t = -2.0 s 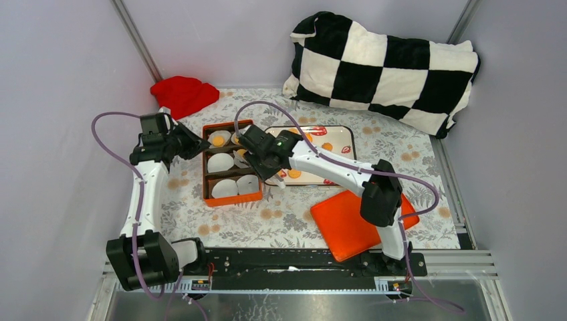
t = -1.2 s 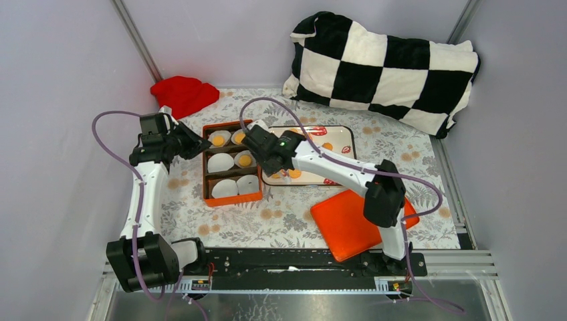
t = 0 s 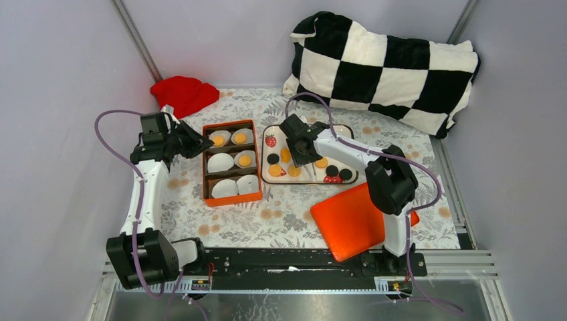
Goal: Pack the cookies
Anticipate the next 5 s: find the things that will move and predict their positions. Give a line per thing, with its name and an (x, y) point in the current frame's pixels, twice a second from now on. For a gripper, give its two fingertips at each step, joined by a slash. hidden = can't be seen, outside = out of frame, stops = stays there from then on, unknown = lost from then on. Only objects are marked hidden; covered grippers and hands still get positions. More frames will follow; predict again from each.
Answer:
metal tongs: (306, 158) (300, 149) (286, 145) (248, 158) (237, 176) (238, 174) (251, 167) (283, 175) (291, 190) (289, 190) (275, 184)
round yellow cookie: hidden hidden hidden (229, 137) hidden hidden (225, 166) stops
round yellow cookie: (275, 170) (275, 170) (275, 170) (275, 170) (275, 170) (275, 170) (275, 170) hidden hidden hidden (253, 160)
robot's left gripper: (212, 142)/(212, 141) (212, 144)/(213, 143) (216, 144)/(216, 144) (191, 129)/(191, 129) (190, 132)/(190, 131) (192, 134)/(193, 133) stops
robot's right gripper: (302, 164)/(313, 160) (297, 160)/(306, 156) (296, 151)/(305, 148) (242, 171)/(250, 165) (240, 184)/(247, 177) (240, 183)/(249, 175) (249, 174)/(258, 166) (291, 190)/(300, 184) (290, 200)/(300, 194) (291, 199)/(295, 197) (274, 195)/(281, 190)

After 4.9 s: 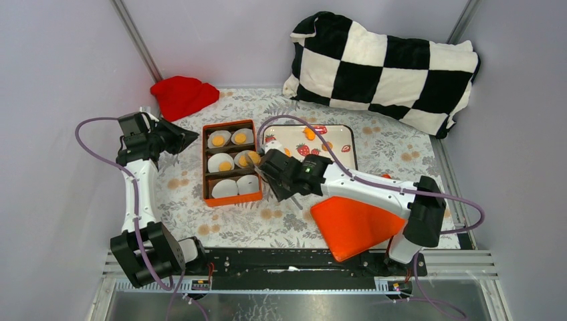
metal tongs: (276, 182) (267, 199) (267, 200) (285, 191) (291, 190) (287, 182) (285, 177) (278, 166) (249, 198) (243, 201) (243, 205)
round yellow cookie: (254, 157) (244, 182) (246, 187) (246, 187) (246, 187) (246, 187) (246, 187) (246, 187) hidden hidden hidden
round black cookie: hidden (273, 160) (273, 160) (273, 160) (273, 160) hidden hidden hidden (221, 186) stops
robot's right gripper: (277, 193)/(284, 189) (269, 209)/(276, 203) (269, 208)/(278, 200) (284, 189)/(293, 183) (293, 203)/(302, 197) (288, 193)/(297, 188) (285, 188)/(293, 183) (281, 173)/(289, 168) (252, 212)/(259, 205) (245, 210)/(251, 203) (245, 210)/(253, 201)

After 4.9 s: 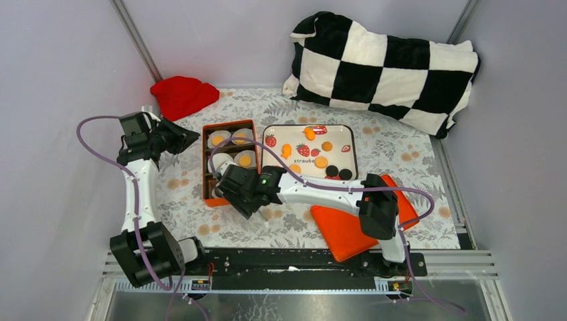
metal tongs: (243, 202) (242, 223) (242, 232) (246, 235) (260, 229) (299, 194) (356, 137) stops
robot's left gripper: (198, 134)/(198, 133) (198, 134)/(199, 133) (199, 137)/(200, 135) (200, 140)/(201, 138) (200, 140)/(201, 138) (204, 140)/(205, 138) (216, 139)/(216, 138) (219, 139)/(219, 139) (229, 143)/(229, 143) (240, 167)/(240, 167) (254, 195)/(254, 195)
robot's right gripper: (245, 211)/(253, 201) (252, 198)/(256, 193) (260, 232)/(267, 224) (256, 245)/(261, 237) (264, 232)/(264, 232) (294, 189)/(294, 189) (365, 153)/(365, 153) (368, 155)/(368, 155) (361, 141)/(375, 143) (335, 183)/(349, 181) (319, 214)/(331, 209)

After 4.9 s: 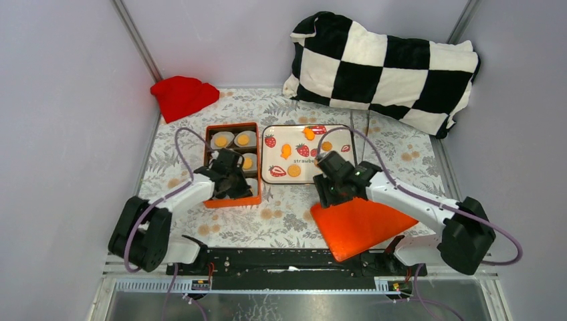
orange box with paper cups: (233, 165) (243, 168) (249, 167) stops
orange lid: (363, 217) (363, 217) (365, 216) (339, 195) (335, 195) (327, 193) (323, 191) (320, 189) (322, 187) (325, 167) (322, 163)
metal tongs: (360, 139) (364, 139) (371, 140) stops
round yellow cookie: (246, 163) hidden hidden hidden hidden hidden hidden hidden hidden (260, 160) (260, 160)
round black cookie: hidden (234, 197) (245, 194) stops
robot's left gripper: (251, 193)/(251, 193) (273, 190)/(273, 190) (283, 173)/(283, 173) (291, 184)/(299, 182) (290, 183)/(299, 180) (283, 183)/(292, 178) (283, 173)/(293, 168) (287, 184)/(294, 181) (295, 181)/(297, 181) (302, 167)/(304, 166) (297, 164)/(299, 163)
robot's right gripper: (322, 205)/(334, 201) (315, 238)/(323, 234) (323, 231)/(323, 231) (311, 217)/(311, 217) (309, 219)/(309, 219) (301, 219)/(301, 219) (295, 220)/(295, 220) (293, 213)/(293, 213) (295, 208)/(296, 207) (291, 203)/(301, 192) (301, 200)/(309, 192)

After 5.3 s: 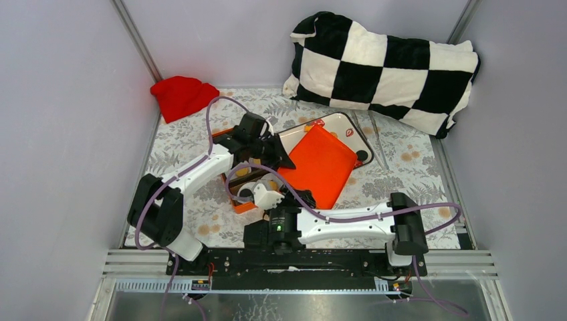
orange box with paper cups: (249, 167) (249, 167) (249, 167) (249, 167) (250, 169) (256, 185) (265, 205) (265, 205) (273, 199) (283, 177) (281, 162)
orange lid: (318, 166) (317, 165) (314, 161) (314, 160) (327, 147) (324, 156) (328, 159) (338, 157) (367, 144) (370, 146) (377, 145)
strawberry print tray: (320, 151) (320, 151) (320, 151) (320, 151) (320, 151) (320, 151) (320, 151) (320, 151) (324, 145) (320, 128) (311, 118)
round yellow cookie: (260, 160) (260, 160) (260, 160) (260, 160) (260, 162) (266, 176) (276, 194) (276, 194) (282, 188) (287, 167) (282, 152)
round yellow cookie: (241, 170) (241, 170) (241, 170) (241, 170) (242, 173) (248, 188) (257, 207) (257, 207) hidden hidden hidden
round yellow cookie: (270, 186) hidden hidden (270, 186) (271, 189) (280, 204) (292, 223) (293, 223) (304, 211) (316, 174) hidden
round black cookie: (245, 194) (245, 194) (245, 194) (245, 194) (247, 197) (256, 214) (268, 235) (268, 235) hidden hidden hidden
robot's left gripper: (293, 167)/(295, 167) (291, 169)/(292, 168) (280, 138)/(286, 135) (227, 92)/(227, 92) (216, 112)/(216, 112) (223, 154)/(223, 154) (236, 154)/(236, 154) (238, 223)/(238, 223) (259, 233)/(259, 233) (292, 219)/(292, 219) (304, 191)/(304, 191)
robot's right gripper: (300, 200)/(308, 190) (311, 194)/(315, 189) (317, 186)/(319, 185) (320, 173)/(323, 172) (332, 175)/(335, 174) (338, 179)/(340, 178) (339, 183)/(341, 182) (344, 182)/(347, 181) (381, 169)/(383, 168) (375, 172)/(377, 171) (383, 174)/(385, 173)

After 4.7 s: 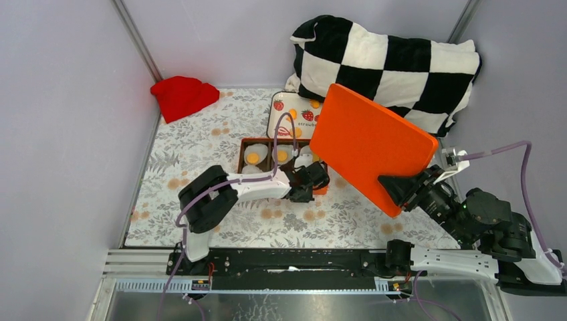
orange lid: (372, 148) (381, 143) (333, 140) (281, 139) (277, 142) (278, 149) (283, 151) (286, 153) (288, 156) stops
robot's left gripper: (302, 197)/(302, 197) (304, 182)/(304, 182) (252, 117)/(252, 117) (238, 128)/(238, 128) (238, 138)/(238, 138) (238, 142)/(238, 142) (245, 148)/(245, 148) (255, 165)/(255, 165) (262, 163)/(262, 163) (271, 161)/(271, 161) (243, 146)/(243, 146)
robot's right gripper: (377, 175)/(379, 174) (383, 170)/(385, 170) (319, 166)/(322, 165) (293, 146)/(295, 146) (284, 149)/(285, 150) (293, 153)/(294, 154) (302, 156)/(303, 157) (305, 158)/(308, 161) (312, 156)/(321, 164) (334, 155)/(347, 162) (344, 169)/(347, 170)

